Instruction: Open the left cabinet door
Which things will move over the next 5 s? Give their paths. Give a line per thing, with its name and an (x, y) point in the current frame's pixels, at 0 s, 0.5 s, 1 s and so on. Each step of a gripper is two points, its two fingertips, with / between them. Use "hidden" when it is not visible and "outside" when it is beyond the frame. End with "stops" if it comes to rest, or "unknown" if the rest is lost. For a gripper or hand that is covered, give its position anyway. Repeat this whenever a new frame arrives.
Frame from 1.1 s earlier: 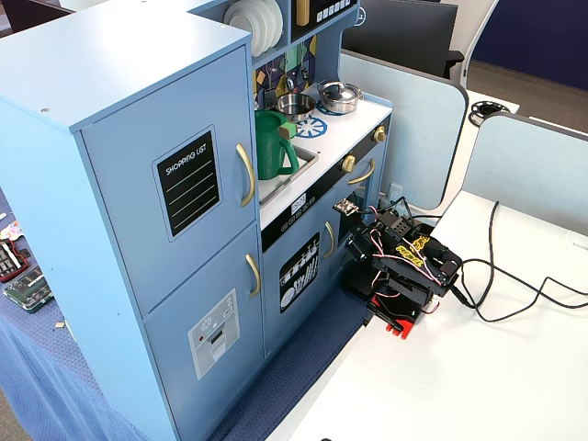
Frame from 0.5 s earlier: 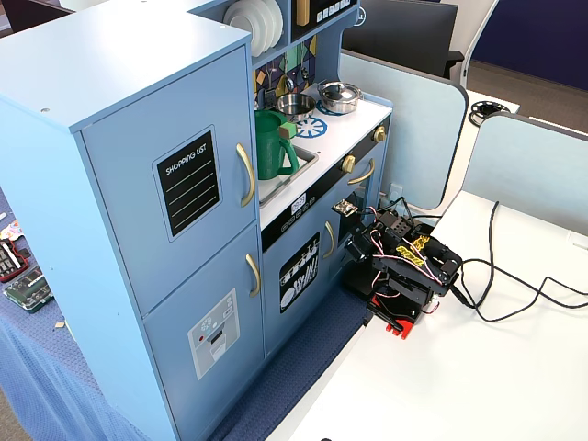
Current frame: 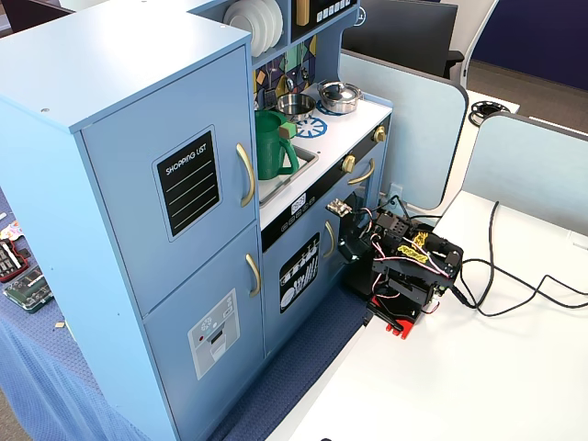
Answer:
blue cabinet door with shopping list: (185, 177) (185, 177) (185, 177) (194, 183) (203, 190) (204, 189) (205, 191) (211, 200) (215, 209) stops
gripper: (341, 260)/(336, 266) (279, 226)/(276, 236) (256, 182)/(254, 195) (243, 190)/(244, 204) (280, 201)/(287, 216) (302, 181)/(304, 193) (265, 180)/(264, 191) (267, 206)/(272, 219) (271, 197)/(273, 209) (306, 208)/(301, 215) (339, 245)/(333, 250)

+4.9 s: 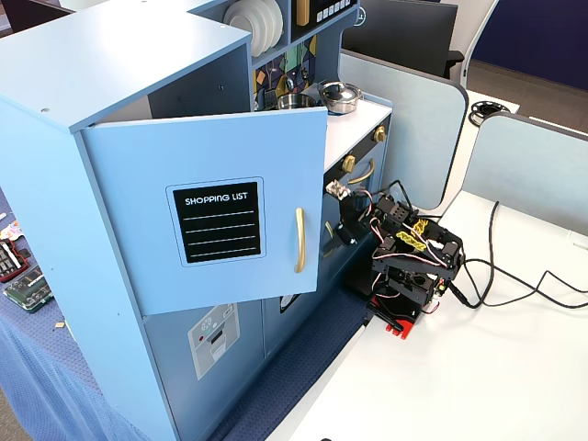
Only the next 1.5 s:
gripper: (333, 238)/(327, 244) (352, 261)/(347, 265) stops

